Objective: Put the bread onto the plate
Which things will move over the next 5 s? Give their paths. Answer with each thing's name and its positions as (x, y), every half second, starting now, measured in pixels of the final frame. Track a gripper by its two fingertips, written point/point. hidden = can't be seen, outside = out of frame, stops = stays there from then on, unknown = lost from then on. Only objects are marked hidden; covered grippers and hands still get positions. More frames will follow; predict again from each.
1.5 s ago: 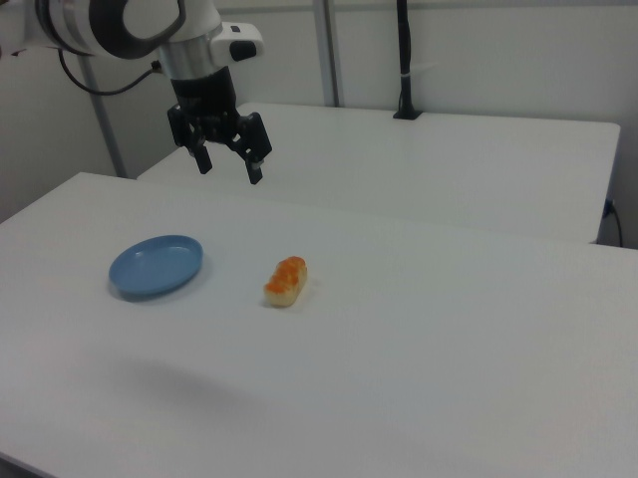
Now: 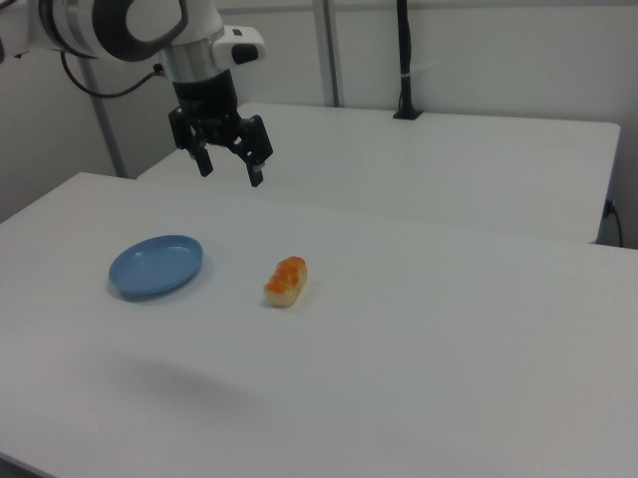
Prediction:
orange-topped bread roll: (286, 281) (286, 281) (286, 281) (286, 281) (286, 281) (286, 281) (285, 280) (264, 274) (205, 260) (155, 249) (152, 258)
gripper: (256, 183)/(210, 175) (258, 183)/(209, 177) (261, 188)/(212, 183) (273, 210)/(226, 204) (288, 243)/(250, 234) (293, 271)/(259, 263) (300, 288)/(271, 283) (277, 280)/(267, 279) (186, 242)/(176, 240) (158, 260)/(151, 257) (153, 267)/(147, 262)

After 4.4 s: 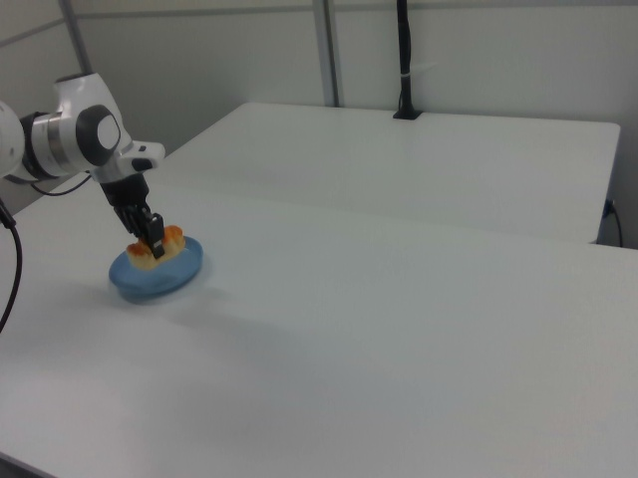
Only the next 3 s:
orange-topped bread roll: (155, 248) (152, 257) (152, 261) (152, 264) stops
gripper: (158, 256)/(151, 253) (156, 268)/(149, 264) (149, 269)/(142, 265) (160, 270)/(142, 262) (169, 243)/(149, 231) (178, 186)/(155, 178) (230, 177)/(193, 169)

